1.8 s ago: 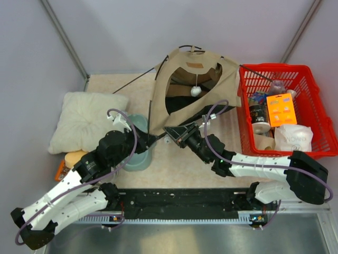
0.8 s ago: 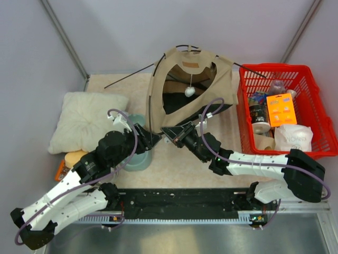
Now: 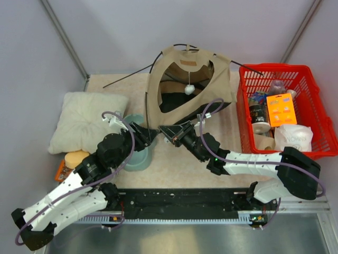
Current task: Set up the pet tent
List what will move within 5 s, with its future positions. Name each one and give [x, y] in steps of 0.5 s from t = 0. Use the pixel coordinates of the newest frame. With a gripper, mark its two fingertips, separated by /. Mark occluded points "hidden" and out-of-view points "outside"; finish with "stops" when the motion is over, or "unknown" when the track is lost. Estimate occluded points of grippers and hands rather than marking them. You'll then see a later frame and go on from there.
beige fabric pet tent: [188, 86] [187, 85] [187, 84] [187, 84] [187, 84] [187, 85] [186, 85] [183, 87] [181, 85] [180, 84] [179, 83]
robot's left gripper: [151, 133]/[158, 129] [148, 128]/[154, 124] [152, 123]/[152, 123] [149, 120]/[149, 120] [149, 121]/[149, 121] [150, 123]/[150, 123] [149, 124]/[149, 124] [146, 128]/[146, 128] stops
robot's right gripper: [159, 127]/[159, 127] [158, 127]/[158, 127] [157, 129]/[157, 129] [159, 137]/[162, 140] [154, 126]/[158, 125] [140, 124]/[146, 122] [137, 120]/[140, 119] [145, 124]/[145, 124] [137, 119]/[137, 119] [135, 118]/[135, 118] [131, 113]/[131, 113]

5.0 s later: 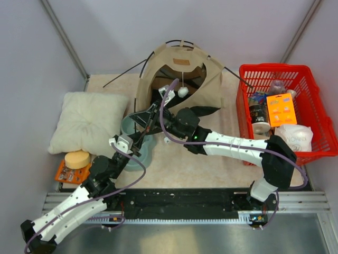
beige fabric pet tent: [179, 83] [189, 87] [200, 92] [202, 91] [202, 91] [202, 91] [202, 91] [202, 92] [201, 93] stops
robot's left gripper: [147, 131]/[147, 131] [146, 133]/[146, 133] [148, 134]/[148, 134] [150, 135]/[150, 135] stops
robot's right gripper: [131, 113]/[131, 113] [131, 111]/[131, 111] [134, 107]/[134, 107] [146, 113]/[146, 113] [149, 116]/[149, 116] [150, 117]/[150, 117] [149, 118]/[149, 118] [149, 117]/[149, 117] [151, 120]/[151, 120] [152, 119]/[152, 119] [150, 123]/[150, 123]

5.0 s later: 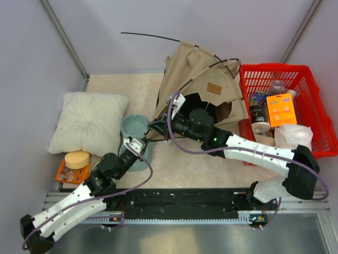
beige fabric pet tent: [200, 93] [199, 93] [197, 93] [196, 93] [204, 89] [202, 94] [192, 106] [192, 106] [191, 106] [183, 103] [168, 106]
robot's left gripper: [150, 137]/[150, 137] [150, 138]/[150, 138] [149, 138]/[149, 138] [146, 137]/[147, 137] [129, 134]/[143, 141] [114, 124]/[135, 127] [108, 115]/[131, 115] [137, 111]/[152, 114] [159, 115]/[165, 118] [157, 107]/[157, 107] [132, 101]/[132, 101]
robot's right gripper: [150, 123]/[150, 123] [149, 124]/[149, 124] [148, 123]/[148, 123] [146, 125]/[146, 125] [148, 119]/[148, 119] [146, 119]/[146, 119] [149, 139]/[162, 131] [180, 113]/[187, 111] [194, 105]/[202, 103] [194, 105]/[203, 103] [190, 105]/[205, 102]

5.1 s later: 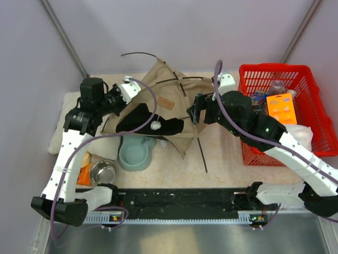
beige fabric pet tent: [163, 107] [163, 102] [165, 98] [158, 94] [152, 88] [149, 84] [151, 85] [147, 84] [148, 84] [151, 84] [148, 87]
robot's left gripper: [128, 99]/[128, 99] [125, 88]/[125, 88] [122, 78]/[125, 82] [101, 76]/[123, 83] [107, 103]/[127, 107] [126, 128]/[140, 133] [134, 131]/[145, 136] [138, 131]/[148, 135] [146, 131]/[146, 131] [145, 134]/[145, 134] [144, 136]/[144, 136]
robot's right gripper: [188, 109]/[206, 105] [180, 142]/[193, 135] [180, 147]/[181, 146] [171, 140]/[171, 140] [161, 133]/[161, 133] [157, 128]/[157, 128] [157, 127]/[157, 127] [153, 124]/[153, 124] [151, 123]/[151, 123] [147, 112]/[147, 112] [149, 107]/[149, 107]

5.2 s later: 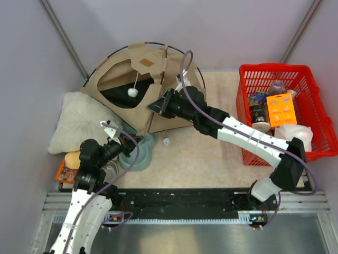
beige fabric pet tent: [145, 88] [145, 94] [139, 107] [140, 108] [136, 108] [130, 106] [124, 99] [118, 97] [115, 96] [113, 95] [111, 94]
clear bottle with white cap: [163, 130] [163, 132] [164, 142] [164, 144] stops
robot's left gripper: [143, 136]/[143, 136] [144, 136]/[144, 136] [144, 136]/[144, 136] [144, 137]/[144, 137] [143, 137]/[143, 137] [144, 137]/[144, 137] [146, 140]/[146, 140] [144, 146]/[144, 146] [143, 150]/[143, 150] [142, 150]/[142, 150] [140, 146]/[140, 146]
robot's right gripper: [149, 106]/[149, 106] [145, 113]/[151, 114] [147, 118]/[156, 119] [153, 124]/[164, 123] [162, 138]/[163, 138] [150, 128]/[150, 128] [137, 115]/[137, 115] [126, 111]/[126, 111] [118, 116]/[118, 116] [114, 118]/[114, 118] [113, 113]/[113, 113]

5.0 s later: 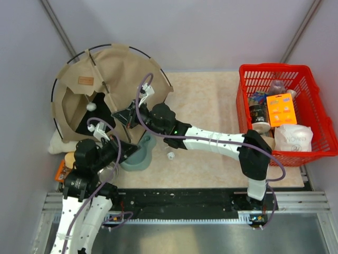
beige fabric pet tent: [110, 94] [111, 97] [112, 100] [116, 103] [120, 104] [121, 103] stops
robot's left gripper: [140, 146]/[140, 146] [136, 151]/[136, 151] [133, 152]/[133, 152] [132, 155]/[132, 155] [132, 156]/[132, 156] [131, 156]/[131, 156] [129, 156]/[129, 156] [131, 155]/[131, 155] stops
robot's right gripper: [113, 113]/[113, 113] [116, 120]/[116, 120] [115, 121]/[115, 121] [120, 133]/[122, 132] [122, 145]/[124, 143] [122, 142]/[122, 142] [122, 132]/[122, 132] [124, 136]/[124, 136] stops

